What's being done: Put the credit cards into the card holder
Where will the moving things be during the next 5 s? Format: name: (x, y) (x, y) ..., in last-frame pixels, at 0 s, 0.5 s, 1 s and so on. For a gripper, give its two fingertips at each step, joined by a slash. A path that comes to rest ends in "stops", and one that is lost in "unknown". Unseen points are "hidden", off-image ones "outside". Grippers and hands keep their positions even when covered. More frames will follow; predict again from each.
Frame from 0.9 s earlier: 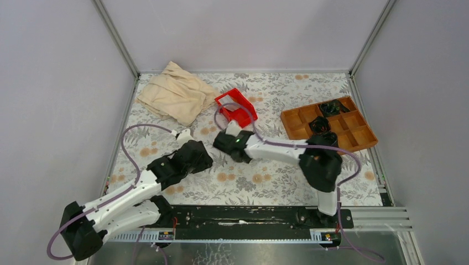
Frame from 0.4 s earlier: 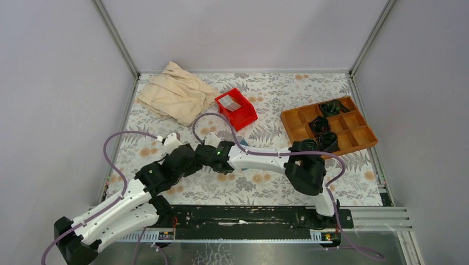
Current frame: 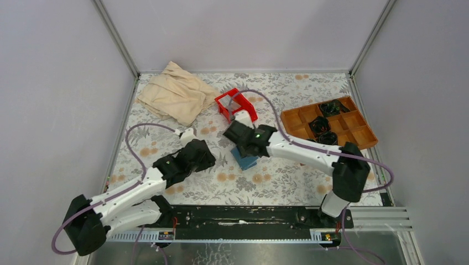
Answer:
robot's left gripper: (206, 161)/(215, 158) (230, 152)/(239, 151) (232, 156)/(241, 156) (232, 159)/(241, 159) stops
robot's right gripper: (245, 150)/(254, 147) (254, 143)/(262, 142) (251, 144)/(258, 143) (252, 145)/(257, 144) (254, 147)/(257, 146) (256, 149)/(257, 148) (254, 149)/(257, 149) (254, 147)/(256, 147) stops

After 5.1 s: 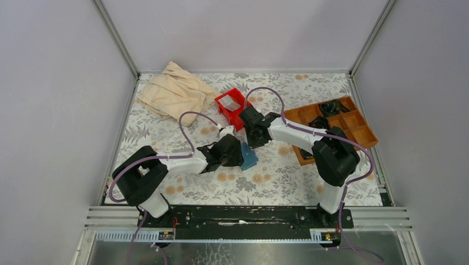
robot's left gripper: (235, 160)/(243, 160) (235, 160)/(243, 159) (235, 160)/(243, 159) (235, 160)/(243, 159) (235, 160)/(243, 159) (235, 159)/(242, 159) (236, 160)/(242, 159) (236, 160)/(241, 159) (236, 160)/(241, 159) (227, 158)/(235, 156) (208, 136)/(224, 132)
robot's right gripper: (253, 147)/(253, 147) (249, 151)/(249, 151) (248, 152)/(248, 152) (247, 151)/(247, 151) (247, 152)/(247, 152) (246, 153)/(246, 153) (246, 153)/(246, 153) (246, 153)/(246, 153) (244, 154)/(244, 154) (235, 152)/(242, 150) (243, 128)/(257, 124)

